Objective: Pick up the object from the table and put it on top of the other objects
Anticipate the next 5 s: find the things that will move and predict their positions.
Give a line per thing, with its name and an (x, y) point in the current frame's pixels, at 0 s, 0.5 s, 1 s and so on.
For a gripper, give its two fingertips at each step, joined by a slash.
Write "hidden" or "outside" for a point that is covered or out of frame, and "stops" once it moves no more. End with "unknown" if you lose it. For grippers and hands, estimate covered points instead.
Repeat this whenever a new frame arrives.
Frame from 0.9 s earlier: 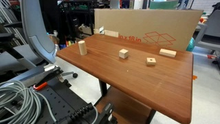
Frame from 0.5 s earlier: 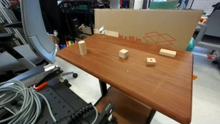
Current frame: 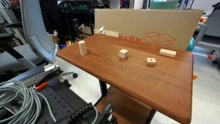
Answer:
square wooden block with hole: (151, 61) (151, 61) (151, 61) (151, 61) (151, 61) (151, 61) (151, 61) (153, 61) (154, 61) (154, 59) (144, 50)
gripper: outside outside outside (178, 25)/(140, 22) (176, 46)/(145, 42) (173, 60)/(144, 56) (172, 61)/(145, 58) (167, 61)/(142, 59) (160, 64)/(147, 63) (159, 63)/(150, 62) (150, 50)/(141, 49)

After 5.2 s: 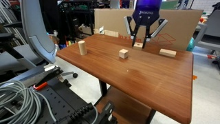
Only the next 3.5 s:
square wooden block with hole: (138, 46) (129, 47) (123, 48) (122, 49) stops
gripper: (143, 48)/(134, 47) (130, 49)/(123, 47) (125, 49)/(118, 47) (126, 51)/(120, 50) (127, 51)/(121, 49) (131, 51)/(116, 47) (139, 34)/(118, 31) unknown

